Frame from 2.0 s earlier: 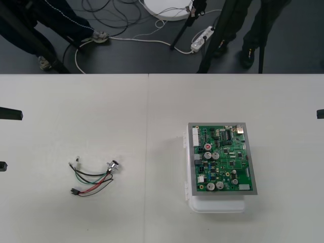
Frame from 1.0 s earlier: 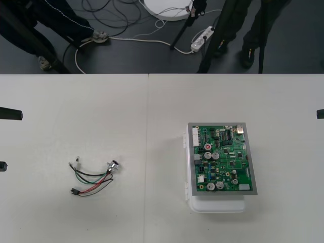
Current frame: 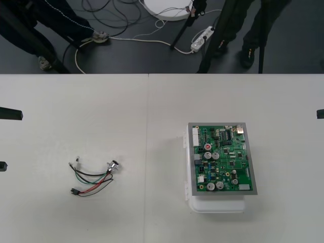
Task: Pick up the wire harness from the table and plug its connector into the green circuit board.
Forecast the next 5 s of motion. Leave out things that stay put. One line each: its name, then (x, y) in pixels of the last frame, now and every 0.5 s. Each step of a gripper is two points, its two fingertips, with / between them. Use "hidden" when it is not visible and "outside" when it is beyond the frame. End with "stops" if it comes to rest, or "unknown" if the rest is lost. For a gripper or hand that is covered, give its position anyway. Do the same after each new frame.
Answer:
robot's left gripper: (2, 165)/(18, 120) (2, 165)/(18, 120) (4, 168)/(20, 123) (8, 168)/(21, 125) (16, 157)/(28, 117) (15, 146)/(32, 115) (27, 149)/(47, 129) (48, 155)/(66, 148) (68, 149)/(80, 154) (81, 149)/(92, 158) (93, 149)/(103, 162)
robot's right gripper: (323, 158)/(316, 115) (323, 158)/(316, 115) (323, 158)/(316, 116) (323, 158)/(316, 116) (317, 170)/(307, 128) (313, 161)/(306, 120) (306, 169)/(296, 129) (287, 171)/(279, 132) (276, 176)/(272, 134) (274, 177)/(273, 135) (275, 173)/(272, 132)

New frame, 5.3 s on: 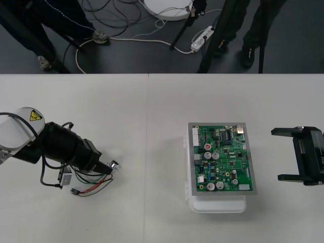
wire harness: (95, 177) (95, 177) (95, 177) (95, 177) (95, 177) (95, 179) (96, 180) (94, 179) (88, 168) (75, 156) (72, 155)
robot's left gripper: (98, 159)/(106, 173) (105, 159)/(115, 174) (106, 159)/(116, 174) (106, 159)/(116, 174) (106, 159)/(116, 173) (107, 161)/(115, 172) (109, 172)/(112, 177) (109, 172)/(112, 177) (101, 159)/(104, 163) (87, 142)/(90, 144) (81, 138)/(86, 137)

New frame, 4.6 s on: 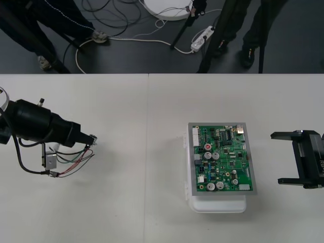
wire harness: (73, 155) (71, 154) (70, 150) (80, 140) (92, 140) (105, 141) (121, 133) (135, 125) (146, 113) (154, 98) (159, 94)
robot's left gripper: (85, 142)/(89, 143) (82, 138)/(87, 136) (84, 131)/(90, 126) (85, 116)/(90, 106) (97, 121)/(98, 108) (102, 124)/(101, 111) (109, 120)/(105, 109) (118, 120)/(112, 111) (122, 110)/(116, 101) (135, 100)/(128, 92) (139, 100)/(131, 92)
robot's right gripper: (279, 175)/(272, 136) (278, 174)/(272, 135) (278, 173)/(272, 134) (278, 172)/(273, 133) (278, 171)/(273, 132) (278, 169)/(274, 131) (281, 162)/(274, 125) (282, 157)/(268, 119) (294, 147)/(272, 108) (290, 143)/(269, 105) (265, 127)/(254, 94)

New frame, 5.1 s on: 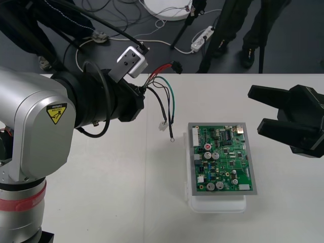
wire harness: (159, 93) (159, 93) (159, 93) (159, 93) (160, 92) (160, 89) (160, 88) (160, 88) stops
robot's right gripper: (259, 121)/(250, 90) (236, 97)/(237, 76) (226, 76)/(236, 67) (208, 74)/(224, 73) (183, 72)/(204, 73) (165, 75)/(191, 74) (159, 65)/(185, 66) (160, 65)/(187, 66) (162, 64)/(189, 64) (161, 62)/(189, 62) (171, 58)/(183, 57)

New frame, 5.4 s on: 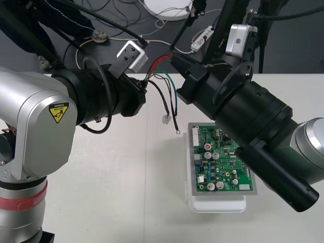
wire harness: (161, 85) (164, 84) (165, 86) (168, 84) (178, 81) (187, 78) (203, 86) (218, 103) (211, 123) (199, 120) (192, 125)
robot's left gripper: (141, 94)/(133, 86) (146, 98)/(129, 82) (152, 100)/(127, 76) (154, 106)/(131, 83) (134, 128)/(120, 96) (126, 150)/(117, 112) (128, 165)/(125, 119) (130, 164)/(132, 118) (135, 160)/(140, 116) (148, 158)/(153, 116) (150, 149)/(153, 108)
robot's right gripper: (175, 57)/(178, 57) (175, 56)/(178, 56) (175, 55)/(178, 54) (172, 56)/(175, 55) (167, 59)/(170, 58) (188, 48)/(191, 45) (218, 56)/(219, 52) (237, 82)/(237, 77) (233, 108)/(232, 102) (215, 105)/(215, 99) (206, 112)/(206, 106)

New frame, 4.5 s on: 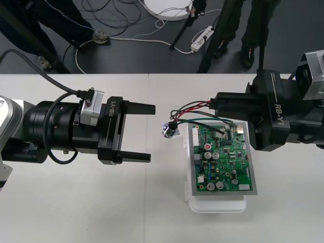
wire harness: (199, 120) (192, 125) (184, 126) (177, 128) (171, 132) (162, 132) (160, 129) (159, 126) (158, 124) (158, 122) (158, 120)
robot's left gripper: (148, 158)/(153, 116) (150, 149)/(153, 108) (150, 146)/(152, 106) (150, 145)/(152, 105) (150, 143)/(151, 103) (150, 142)/(151, 103) (150, 142)/(151, 103) (150, 142)/(151, 103) (151, 140)/(152, 100) (152, 134)/(153, 93) (151, 133)/(153, 95)
robot's right gripper: (215, 105)/(215, 99) (206, 112)/(206, 106) (196, 113)/(196, 108) (188, 116)/(188, 110) (177, 121)/(178, 115) (168, 123)/(168, 117) (168, 119)/(168, 114) (167, 114)/(167, 109) (167, 113)/(168, 108) (164, 110)/(165, 106) (164, 108)/(165, 103)

